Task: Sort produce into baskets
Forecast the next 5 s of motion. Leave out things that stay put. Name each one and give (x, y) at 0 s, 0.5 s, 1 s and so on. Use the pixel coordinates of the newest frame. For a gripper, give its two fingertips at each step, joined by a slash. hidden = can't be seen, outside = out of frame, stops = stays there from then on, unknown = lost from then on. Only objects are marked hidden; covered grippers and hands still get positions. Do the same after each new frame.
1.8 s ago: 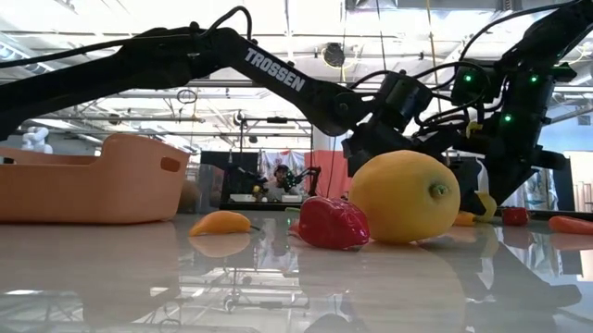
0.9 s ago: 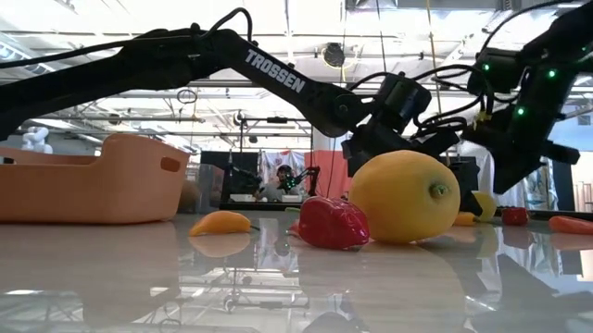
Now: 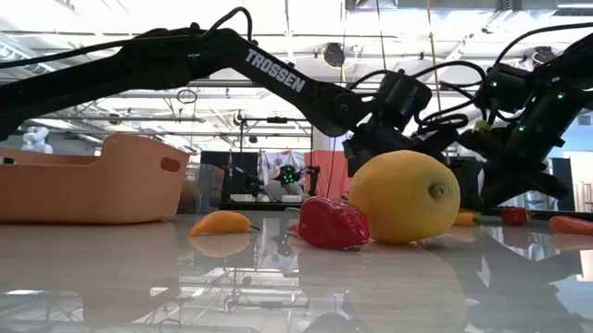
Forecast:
lemon half: hidden (466, 202) (465, 199) (412, 153) (336, 103) (260, 66) (214, 63) hidden hidden hidden hidden
robot's left gripper: (459, 201)/(484, 206) (455, 208)/(479, 214) (459, 206)/(479, 211) (427, 159)/(440, 160) (328, 116)/(328, 112) (263, 63)/(259, 52) (184, 108)/(180, 107) (160, 152)/(161, 157) (162, 154)/(164, 161) (197, 152)/(204, 151) (273, 92)/(273, 73)
robot's right gripper: (479, 212)/(479, 212) (475, 207)/(475, 207) (484, 189)/(484, 189) (483, 159)/(483, 159) (465, 143)/(465, 143) (431, 125)/(431, 125) (405, 128)/(405, 128) (397, 108)/(397, 108) (392, 113)/(392, 113) (388, 97)/(388, 97) (385, 46)/(385, 46)

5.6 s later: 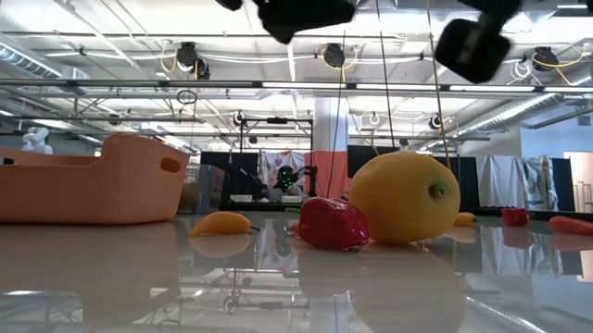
robot's left gripper: (353, 14)/outside outside outside (452, 19)/outside (443, 73)/(435, 38) (447, 72)/(442, 37) (448, 71)/(443, 35) (450, 66)/(447, 29) (451, 68)/(448, 31) (450, 68)/(448, 32) (408, 64)/(388, 32)

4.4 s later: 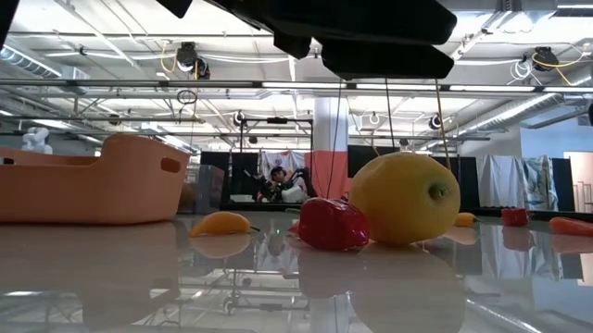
lemon half: hidden hidden hidden hidden hidden (304, 60) (245, 88) (199, 115) (205, 136) (203, 143) (197, 185)
robot's left gripper: (450, 68)/(448, 31) (430, 78)/(418, 48) (312, 62)/(282, 34) (250, 43)/(219, 15) (219, 59)/(197, 40) (219, 86)/(215, 75) (207, 113)/(211, 109) (187, 126)/(198, 127) (148, 129)/(165, 138) (151, 135)/(168, 142) (150, 137)/(166, 144)
robot's right gripper: outside outside outside outside (485, 94)/(463, 103) (293, 46)/(298, 53) (218, 80)/(229, 82) (192, 107)/(205, 110) (200, 132)/(213, 133) (197, 134)/(211, 138) (197, 133)/(215, 139)

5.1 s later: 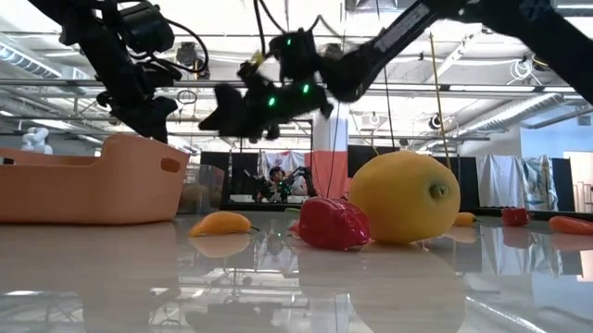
whole yellow lemon: (404, 197) (404, 197) (404, 197) (404, 197) (404, 197) (404, 197) (404, 197) (404, 197) (396, 197) (364, 198) (355, 187)
small red-orange pepper: (309, 228) (309, 228) (309, 228) (309, 228) (309, 228) (309, 228) (309, 228) (309, 228) (309, 228) (304, 228) (286, 228)
robot's left gripper: (150, 138)/(167, 144) (185, 129)/(198, 128) (266, 51)/(266, 14) outside (453, 18)/outside (460, 18)/outside (452, 28)/outside (431, 98)/(422, 76) (432, 152)/(423, 147) (414, 205)/(403, 214) (406, 211)/(396, 218)
robot's right gripper: (200, 124)/(218, 131) (294, 90)/(297, 106) (482, 23)/(449, 63) outside outside outside outside/(550, 1) outside (562, 4)/(562, 4) stops

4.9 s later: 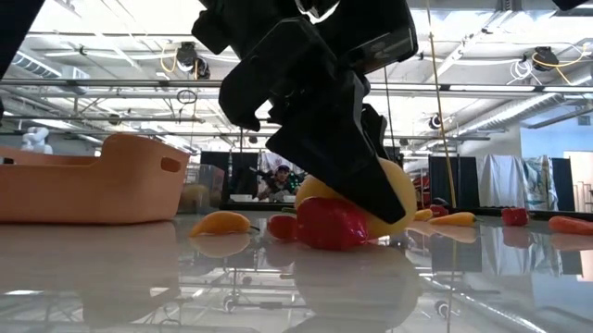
whole yellow lemon: (356, 198) (354, 145) (272, 97) (195, 111) (187, 151) (189, 174) (191, 189) (192, 193) stops
robot's left gripper: (407, 210)/(397, 218) (406, 202)/(399, 206) (306, 76)/(294, 60) (210, 123)/(212, 122) (200, 151)/(211, 151) (201, 153)/(211, 151) (200, 153)/(213, 150) (220, 140)/(227, 121) (267, 84)/(267, 54) (304, 126)/(321, 107) (318, 189)/(344, 183)
robot's right gripper: (561, 4)/(561, 4) (560, 5)/(560, 5) (560, 6)/(560, 6) (538, 6)/(538, 6) (513, 19)/(513, 19) (516, 21)/(515, 21) (515, 21)/(515, 21) (508, 22)/(508, 22) (472, 37)/(472, 37) (463, 41)/(463, 41) (464, 42)/(464, 42)

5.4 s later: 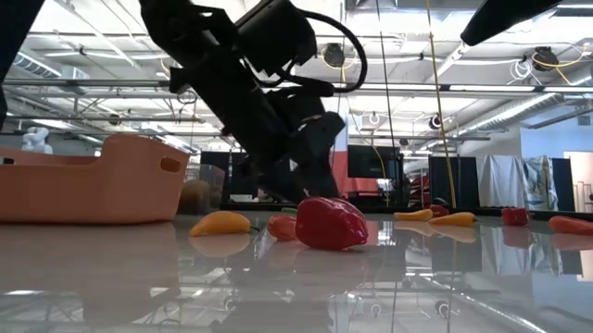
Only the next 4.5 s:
robot's left gripper: (312, 207)/(339, 205) (314, 219)/(341, 217) (313, 219)/(340, 218) (317, 219)/(335, 218) (323, 191)/(334, 190) (316, 197)/(328, 196) (312, 215)/(330, 215) (310, 224)/(322, 226) (314, 206)/(314, 206) (218, 120)/(218, 119)

